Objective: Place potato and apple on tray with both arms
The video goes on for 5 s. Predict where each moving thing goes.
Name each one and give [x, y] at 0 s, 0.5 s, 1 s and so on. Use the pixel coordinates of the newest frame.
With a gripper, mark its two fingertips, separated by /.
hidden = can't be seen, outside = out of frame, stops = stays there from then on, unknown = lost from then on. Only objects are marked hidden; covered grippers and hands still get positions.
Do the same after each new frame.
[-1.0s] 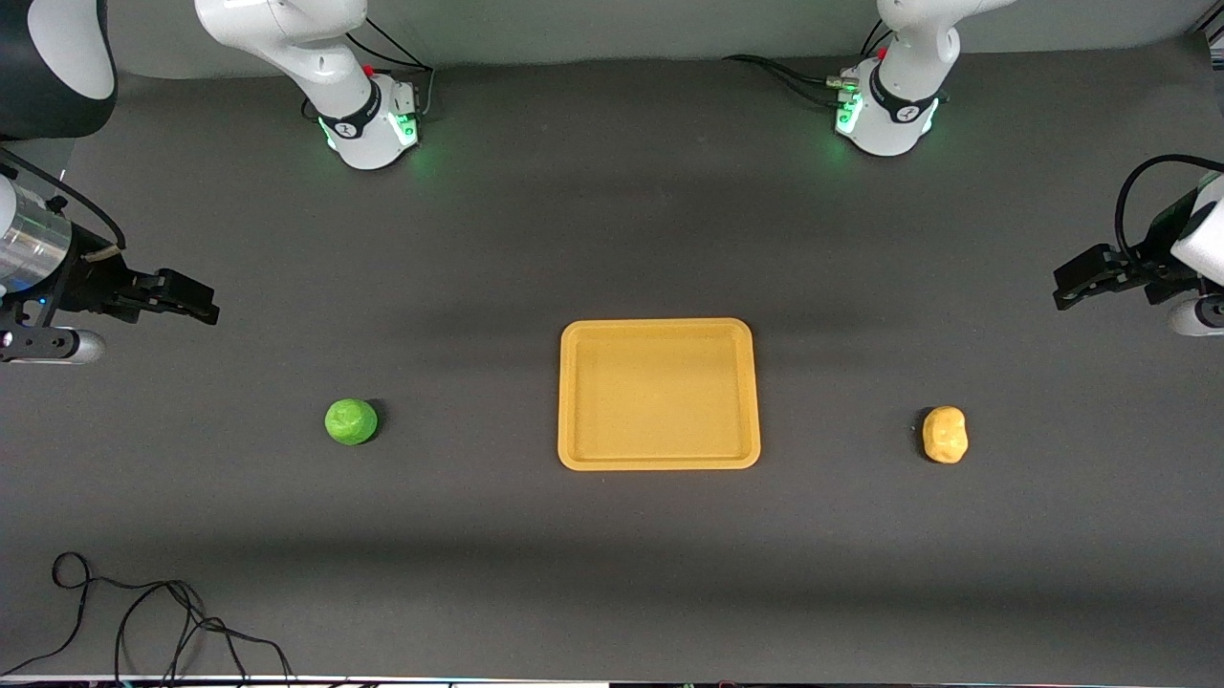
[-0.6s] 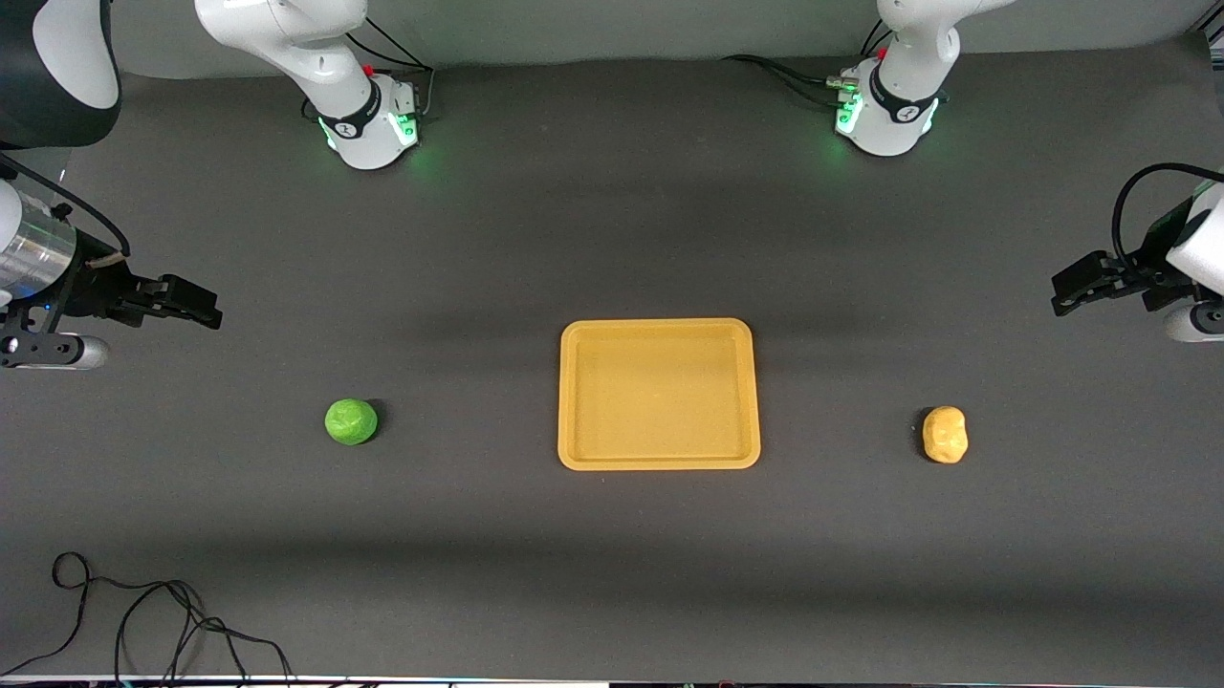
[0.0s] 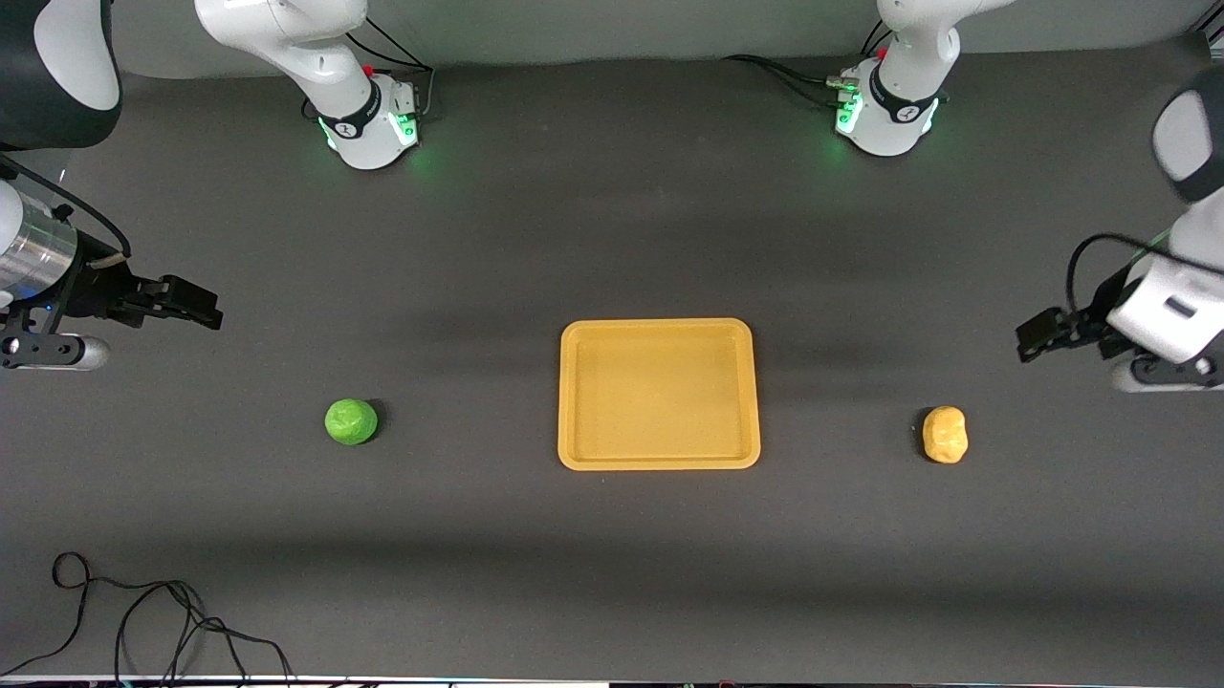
green apple: [350, 420] [350, 420] [350, 420] [349, 420] [349, 420] [348, 420] [318, 406] [334, 397] [431, 395] [528, 393] [606, 392]
yellow potato: [945, 434] [945, 434] [945, 434] [942, 431] [939, 427] [934, 422] [857, 396] hidden hidden hidden [727, 398]
robot's left gripper: [1025, 355]/[1100, 352] [992, 391]/[1059, 390] [950, 427]/[1007, 426] [933, 434]/[987, 436] [930, 436]/[962, 436] [918, 421]/[951, 418] [779, 391]/[813, 384] [713, 391]/[744, 385] [710, 396]/[749, 388] [728, 413]/[779, 402] [848, 410]/[910, 397]
robot's right gripper: [145, 319]/[216, 322] [181, 349]/[250, 347] [247, 394]/[307, 391] [295, 406]/[348, 404] [328, 417]/[375, 417] [326, 419]/[365, 419] [279, 396]/[324, 396] [306, 393]/[351, 394] [414, 393]/[457, 398] [528, 388]/[569, 397] [604, 393]/[641, 403]

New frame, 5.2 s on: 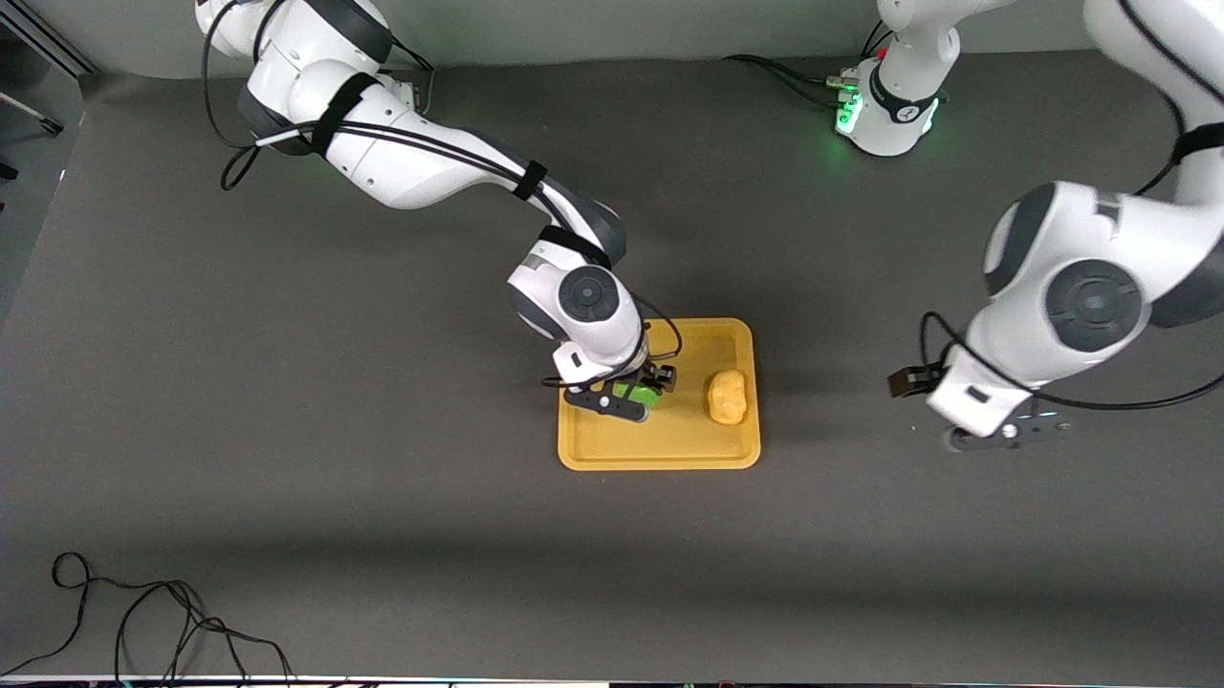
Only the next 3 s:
robot's left gripper: [908, 390]/[975, 380] [1019, 343]/[1094, 338] [1070, 322]/[1150, 314] [1122, 301]/[1202, 290] [1096, 274]/[1177, 266] [1092, 283]/[1172, 276] unknown
robot's right gripper: [620, 381]/[656, 391] [617, 387]/[653, 397] [605, 396]/[653, 410] [530, 392]/[586, 407] [369, 390]/[432, 400] [160, 356]/[229, 369] unknown

